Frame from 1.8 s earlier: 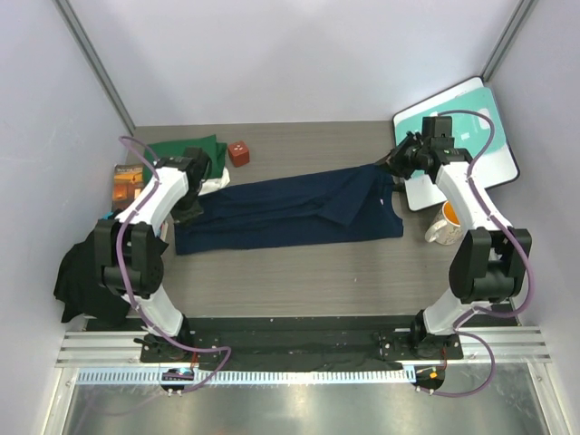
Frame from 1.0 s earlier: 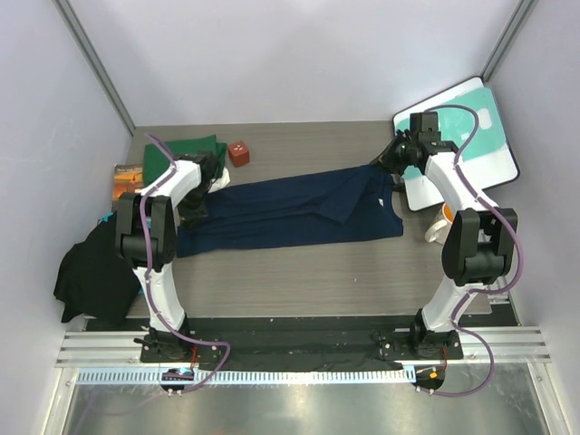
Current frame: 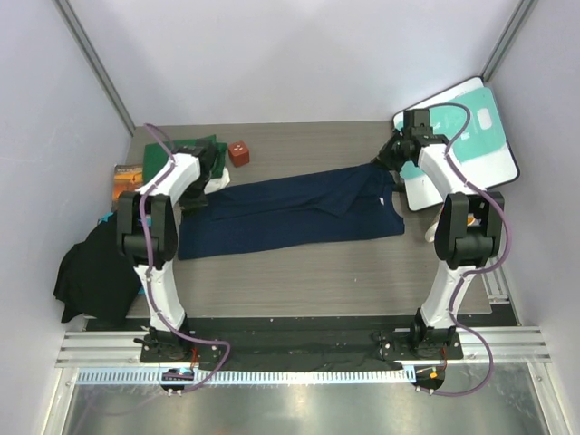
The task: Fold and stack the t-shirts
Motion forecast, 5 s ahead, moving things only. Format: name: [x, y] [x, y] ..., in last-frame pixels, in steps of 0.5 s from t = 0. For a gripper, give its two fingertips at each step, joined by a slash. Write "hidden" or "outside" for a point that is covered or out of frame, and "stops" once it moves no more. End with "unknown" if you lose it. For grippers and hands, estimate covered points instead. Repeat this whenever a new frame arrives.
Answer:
robot's left gripper: [185, 217]/[187, 217] [201, 226]/[203, 226] [225, 231]/[225, 231] [239, 226]/[239, 226] [246, 232]/[246, 232] stops
robot's right gripper: [373, 164]/[373, 164] [362, 161]/[367, 165] [352, 199]/[360, 202] [351, 211]/[357, 213] [343, 208]/[349, 210] [336, 200]/[342, 202] [333, 194]/[333, 194] [322, 165]/[322, 165] [304, 169]/[311, 172] [317, 176]/[324, 179] [334, 223]/[338, 224]

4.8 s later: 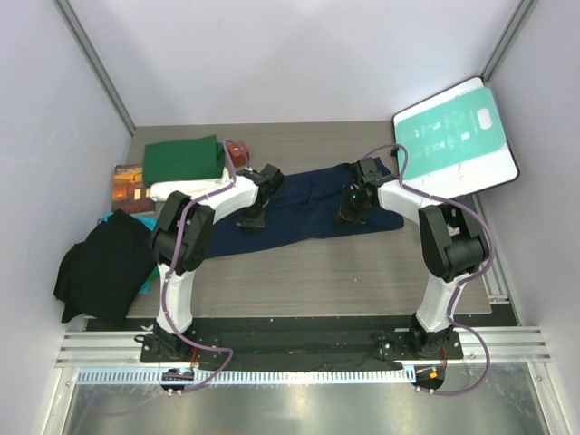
navy blue t-shirt: [291, 208] [291, 207] [290, 206] [289, 205] [288, 206] [287, 206] [285, 209] [277, 215] [267, 220] [282, 222] [293, 223]
robot's left gripper: [246, 233]/[246, 233] [246, 233]/[246, 233] [246, 233]/[246, 233] [245, 234]/[246, 234] [245, 234]/[246, 234] [245, 234]/[246, 234] [241, 237]/[243, 237] [244, 246]/[245, 246] [256, 257]/[256, 257] [280, 258]/[280, 258] [292, 250]/[296, 252]
robot's right gripper: [335, 223]/[340, 224] [330, 209]/[334, 210] [324, 198]/[328, 199] [317, 185]/[321, 186] [311, 178]/[315, 179] [304, 178]/[308, 180] [330, 192]/[335, 193] [336, 201]/[336, 201] [316, 179]/[316, 179] [327, 161]/[330, 162] [328, 147]/[333, 151]

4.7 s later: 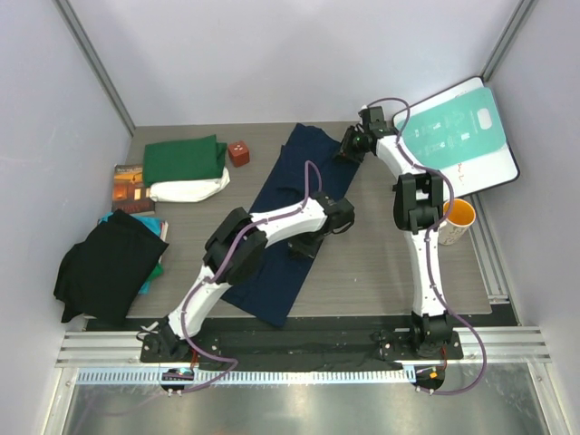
navy blue t-shirt: [291, 223] [294, 223] [297, 224] [300, 224] [304, 223] [308, 221] stops
robot's left gripper: [291, 257]/[292, 258] [275, 241]/[279, 241] [270, 257]/[271, 258] [302, 263]/[302, 263] [295, 251]/[305, 256] [251, 255]/[272, 257] [260, 285]/[279, 285] [259, 291]/[278, 289] [264, 292]/[281, 290] [262, 297]/[278, 293] [288, 294]/[301, 291]
robot's right gripper: [332, 158]/[336, 160] [332, 146]/[337, 149] [337, 183]/[337, 183] [326, 163]/[328, 164] [331, 141]/[336, 146] [343, 227]/[350, 233] [345, 261]/[355, 269] [348, 282]/[360, 290] [344, 283]/[355, 291] stops

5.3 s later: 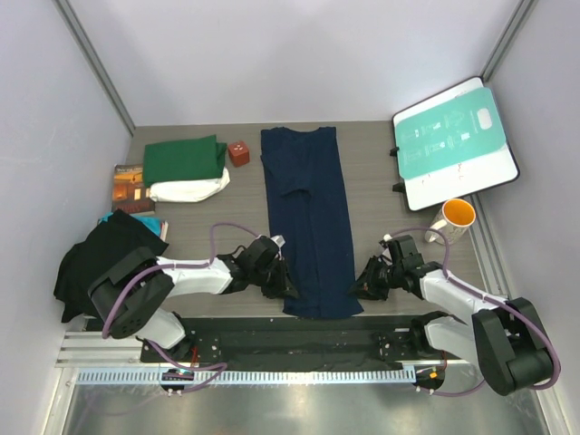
navy blue t-shirt: [309, 223] [309, 224] [307, 212] [303, 193] [300, 183] [300, 181] [299, 178] [297, 178] [289, 179] stops
robot's left gripper: [296, 296]/[298, 296] [290, 297]/[291, 297] [290, 282]/[290, 282] [278, 226]/[279, 226] [279, 212]/[279, 212] [276, 202]/[277, 202] [274, 201]/[276, 200] [268, 201]/[271, 200] [254, 196]/[265, 190] [246, 189]/[258, 181] [234, 182]/[243, 177]
robot's right gripper: [348, 293]/[349, 294] [348, 295]/[348, 295] [337, 267]/[337, 267] [321, 222]/[321, 222] [315, 199]/[315, 199] [327, 195]/[327, 195] [323, 197]/[328, 200] [322, 195]/[324, 198] [328, 190]/[330, 196] [325, 199]/[328, 204] [305, 209]/[311, 210]

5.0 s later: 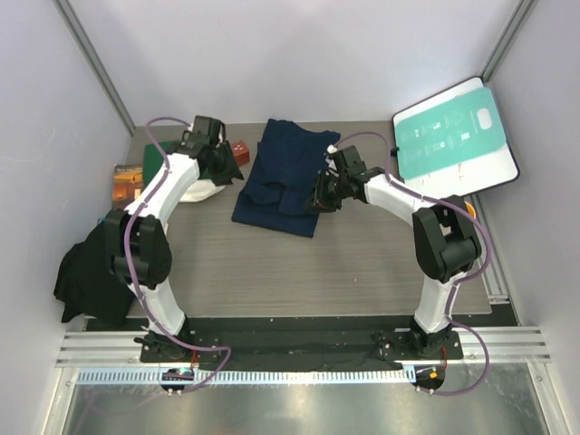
navy blue t-shirt: [288, 179] [289, 179] [289, 180] [303, 202] [311, 224] [314, 235] [314, 235] [314, 235] [309, 232] stops
robot's left gripper: [234, 182]/[243, 177] [254, 221]/[261, 219] [257, 225]/[263, 223] [280, 253]/[286, 253] [285, 288]/[292, 288] stops
robot's right gripper: [305, 209]/[311, 210] [299, 223]/[304, 224] [298, 227]/[303, 227] [308, 256]/[313, 256] [326, 280]/[333, 280] [321, 281]/[333, 280] [331, 289]/[345, 287] [330, 281]/[344, 280] [326, 269]/[338, 267] [324, 256]/[326, 256] [322, 252]/[332, 250]

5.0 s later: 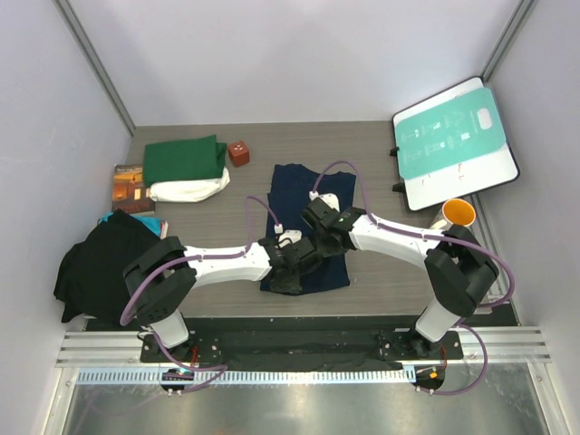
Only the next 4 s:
navy blue t-shirt: [308, 231] [308, 231] [307, 231] [306, 233] [306, 233] [305, 232] [300, 226] stops
robot's left gripper: [284, 292]/[290, 293] [283, 292]/[290, 293] [283, 293]/[290, 293] [272, 290]/[283, 293] [277, 278]/[288, 281] [284, 262]/[294, 264] [268, 241]/[278, 243] [268, 209]/[277, 210] [261, 207]/[271, 208]
robot's right gripper: [322, 252]/[332, 250] [322, 240]/[332, 239] [326, 217]/[336, 216] [325, 209]/[336, 208] [329, 243]/[339, 242] [320, 266]/[328, 266] [312, 261]/[320, 261] stops

